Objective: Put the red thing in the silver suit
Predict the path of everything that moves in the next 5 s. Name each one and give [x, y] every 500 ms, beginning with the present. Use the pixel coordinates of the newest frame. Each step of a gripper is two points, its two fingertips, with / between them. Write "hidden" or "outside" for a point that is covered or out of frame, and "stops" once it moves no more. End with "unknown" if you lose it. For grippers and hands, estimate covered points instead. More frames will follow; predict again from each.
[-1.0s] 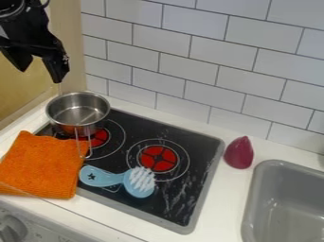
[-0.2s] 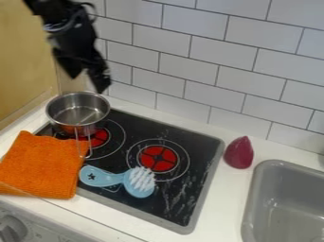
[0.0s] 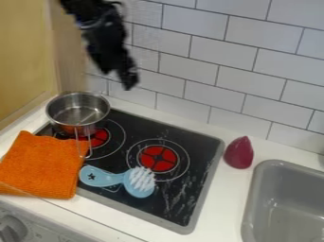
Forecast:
dark red cone-shaped toy: [239, 153] [239, 153] [239, 153] [239, 154] [239, 154] [240, 152] [244, 148] [233, 134] [213, 111] [171, 83] [120, 66]
black robot gripper: [129, 88]/[106, 73] [181, 98]/[161, 80] [216, 116]/[198, 96] [227, 135]/[212, 114] [237, 155]/[225, 131] [251, 159]/[239, 138] [254, 156]/[242, 136] [243, 141]/[231, 123] [222, 118]/[210, 101] [179, 88]/[166, 73] [129, 71]/[113, 55]

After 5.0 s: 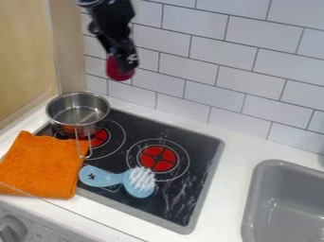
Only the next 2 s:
dark red cone-shaped toy: [120, 66] [92, 75] [78, 91] [78, 105] [74, 112]
black robot gripper: [129, 71]/[113, 55] [100, 80]/[84, 65] [88, 95]/[71, 82] [87, 109]/[70, 95] [88, 114]/[65, 101]

